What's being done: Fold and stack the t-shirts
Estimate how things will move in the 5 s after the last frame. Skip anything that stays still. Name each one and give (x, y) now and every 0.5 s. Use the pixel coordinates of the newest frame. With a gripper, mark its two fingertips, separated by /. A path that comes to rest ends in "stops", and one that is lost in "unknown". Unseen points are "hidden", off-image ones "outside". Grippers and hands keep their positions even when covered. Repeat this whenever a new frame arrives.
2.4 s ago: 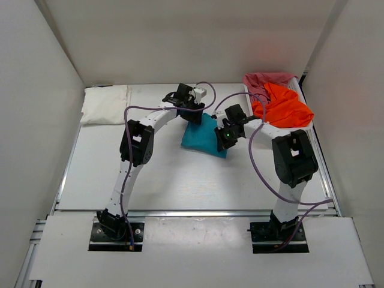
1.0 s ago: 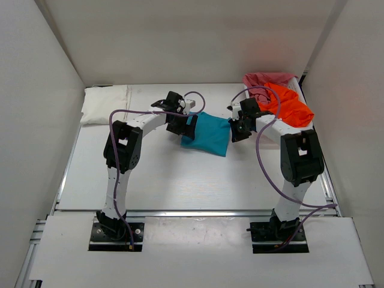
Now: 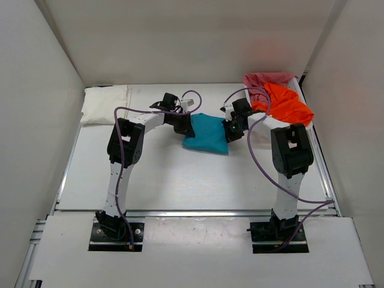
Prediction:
teal t-shirt: (206, 133) (180, 119) (153, 107) (128, 101) (112, 99) (106, 103) stops
orange t-shirt: (283, 108) (283, 108) (283, 108) (283, 108) (283, 108) (283, 108) (283, 108) (283, 108) (273, 99) (253, 80) (233, 60)
robot's left gripper: (195, 137)/(195, 137) (171, 123)/(171, 123) (140, 96)/(140, 96) (118, 86)/(118, 86) (97, 96)/(97, 96) (78, 93)/(92, 100) (88, 98)/(104, 106) (153, 127)/(166, 138) (139, 138)/(154, 145) (134, 138)/(149, 144) (135, 135)/(150, 141)
robot's right gripper: (226, 142)/(226, 142) (229, 136)/(229, 136) (226, 135)/(226, 135) (226, 137)/(226, 137) (220, 138)/(220, 138) (215, 140)/(215, 140) (217, 131)/(217, 131) (269, 90)/(283, 88) (272, 114)/(282, 114) (276, 100)/(276, 100) (261, 25)/(261, 25)

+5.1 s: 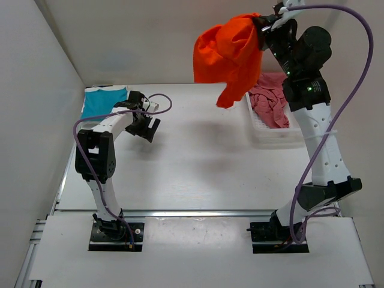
orange t-shirt: (230, 57) (221, 102) (212, 146) (214, 143) (215, 140) (197, 136) (178, 133) (182, 138) (183, 138) (184, 132) (182, 129)
robot's left gripper: (136, 135)/(151, 141) (128, 130)/(144, 135) (128, 138)/(144, 143) (115, 137)/(132, 138) (120, 136)/(137, 138) (112, 131)/(129, 132) (134, 123)/(150, 130) (167, 158)/(175, 172) (187, 163)/(195, 176) (165, 145)/(165, 145) (139, 171)/(140, 181)
robot's right gripper: (254, 16)/(254, 16) (219, 98)/(234, 92) (192, 146)/(196, 136) (192, 183)/(193, 171) (192, 174)/(192, 174) (158, 88)/(158, 88) (218, 74)/(218, 74) (230, 108)/(230, 108) (236, 111)/(236, 111) (245, 111)/(245, 111) (240, 139)/(240, 139)

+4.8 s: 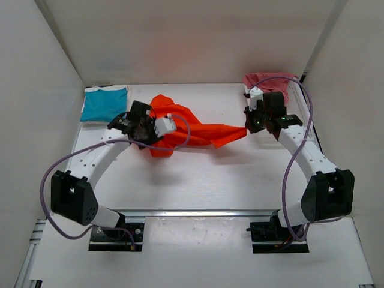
orange t-shirt: (185, 127) (179, 131) (177, 133) (173, 125) (162, 104) (158, 116) (153, 144) (152, 149) (152, 149) (158, 156) (165, 165)
robot's left gripper: (145, 136)/(149, 145) (137, 168)/(141, 177) (151, 163)/(157, 171) (155, 163)/(155, 163) (107, 65)/(107, 65) (141, 152)/(141, 152) (134, 180)/(137, 189) (150, 121)/(162, 135) (173, 107)/(185, 116) (165, 115)/(172, 120) (187, 137)/(187, 137)
robot's right gripper: (245, 126)/(245, 126) (239, 141)/(239, 141) (238, 142)/(238, 142) (239, 139)/(239, 139) (267, 63)/(267, 63) (234, 134)/(234, 134) (220, 120)/(223, 118) (220, 119)/(227, 118) (230, 117)/(237, 117) (229, 117)/(234, 117) (232, 125)/(234, 124)

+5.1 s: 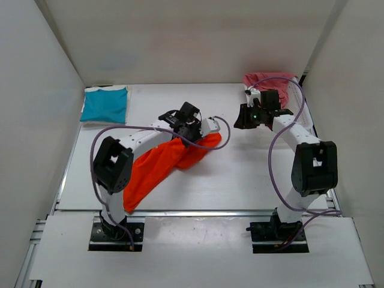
orange t-shirt: (166, 166) (172, 169) (172, 169) (172, 169) (176, 158) (185, 139) (192, 125) (194, 121) (195, 116) (194, 95) (190, 123)
robot's left gripper: (194, 144)/(194, 144) (175, 152)/(179, 166) (117, 171)/(129, 180) (109, 177)/(123, 184) (116, 175)/(126, 182) (130, 159)/(130, 160) (129, 139)/(136, 145) (137, 138)/(143, 148) (145, 139)/(145, 139) (109, 62)/(109, 62) (128, 167)/(128, 167)
robot's right gripper: (234, 126)/(238, 125) (229, 135)/(237, 133) (225, 156)/(231, 156) (221, 150)/(227, 151) (221, 151)/(221, 151) (222, 116)/(222, 116) (222, 114)/(222, 114) (220, 118)/(220, 118) (222, 113)/(222, 113) (254, 51)/(254, 51) (233, 160)/(233, 160)

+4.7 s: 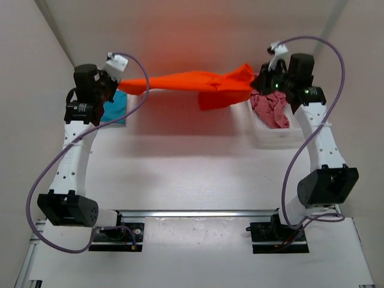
orange t-shirt: (193, 85) (188, 143) (187, 148) (186, 104) (184, 113) (185, 136) (184, 130) stops
robot's left gripper: (111, 84)/(111, 84) (124, 179)/(124, 179) (121, 166)/(121, 166) (110, 65)/(110, 65) (125, 156)/(125, 156) (120, 165)/(120, 165) (125, 138)/(125, 138) (124, 137)/(124, 137) (111, 124)/(119, 127) (117, 147)/(127, 148) (120, 146)/(128, 147)
robot's right gripper: (250, 84)/(250, 84) (235, 167)/(235, 167) (236, 153)/(236, 153) (246, 64)/(246, 64) (237, 152)/(237, 152) (235, 163)/(235, 163) (232, 135)/(232, 135) (233, 127)/(233, 127) (234, 121)/(241, 118) (236, 147)/(246, 147) (236, 153)/(245, 153)

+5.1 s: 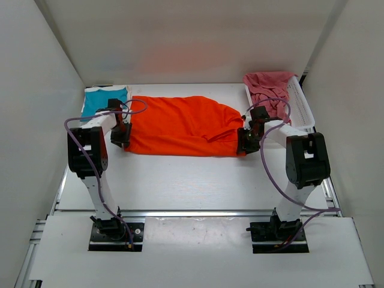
orange t-shirt: (185, 127) (182, 133) (183, 158) (183, 159) (183, 160) (183, 163) (183, 166) (182, 169) (182, 174) (182, 178) (182, 179)
robot's left gripper: (122, 146)/(127, 147) (121, 153)/(121, 153) (107, 184)/(117, 189) (106, 129)/(118, 134) (112, 128)/(127, 131) (120, 132)/(134, 133) (130, 131)/(130, 131) (127, 147)/(127, 147) (124, 163)/(124, 163) stops
robot's right gripper: (237, 154)/(243, 154) (242, 161)/(242, 161) (244, 187)/(253, 183) (225, 122)/(229, 120) (210, 120)/(217, 118) (206, 127)/(211, 125) (207, 127)/(207, 127) (203, 141)/(203, 141) (212, 175)/(213, 169) (204, 144)/(208, 140) (189, 152)/(193, 147)

